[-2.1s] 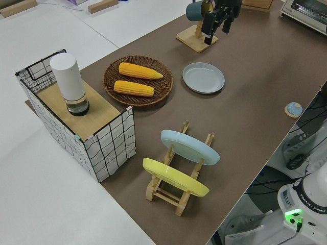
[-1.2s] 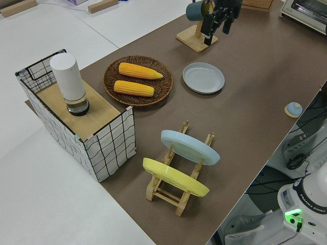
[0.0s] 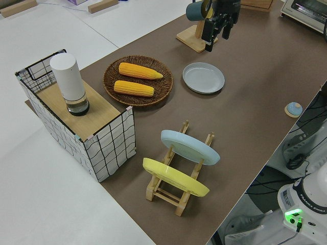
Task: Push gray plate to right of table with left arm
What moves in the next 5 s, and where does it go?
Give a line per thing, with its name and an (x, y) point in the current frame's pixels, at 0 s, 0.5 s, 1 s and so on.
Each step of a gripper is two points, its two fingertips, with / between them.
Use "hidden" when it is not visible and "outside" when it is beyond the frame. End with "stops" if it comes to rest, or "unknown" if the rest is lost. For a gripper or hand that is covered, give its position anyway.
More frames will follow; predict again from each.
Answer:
black robot gripper: (208, 51)/(225, 38) (210, 57)/(222, 42) (211, 66)/(219, 49) (209, 76)/(216, 59) (208, 86)/(213, 68) (208, 91)/(213, 74) (208, 97)/(213, 80) (208, 97)/(211, 84) (207, 96)/(209, 89) (207, 95)/(208, 92) (210, 94)/(211, 90)

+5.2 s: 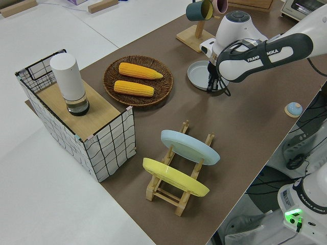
gray plate: (208, 76) (217, 72) (226, 69) (234, 65) (241, 59) (248, 54) (255, 50) (261, 46) (266, 43) (268, 42) (270, 41)
black robot gripper: (211, 93)/(212, 89) (220, 88)/(221, 85) (229, 84)/(230, 81) (238, 79)/(239, 76) (245, 74)/(246, 70) (252, 68)/(253, 65) (259, 64)/(260, 61) (265, 59)/(266, 57) (269, 56)/(270, 53) (271, 56)/(271, 50) (272, 55)/(272, 48)

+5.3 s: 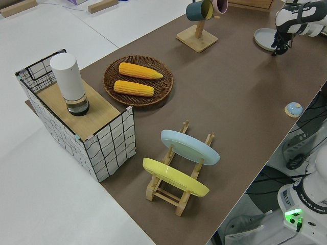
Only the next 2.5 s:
black robot gripper: (273, 55)/(272, 46) (271, 51)/(269, 39) (258, 39)/(258, 28) (237, 35)/(243, 24) (214, 34)/(226, 24) (209, 43)/(224, 31)

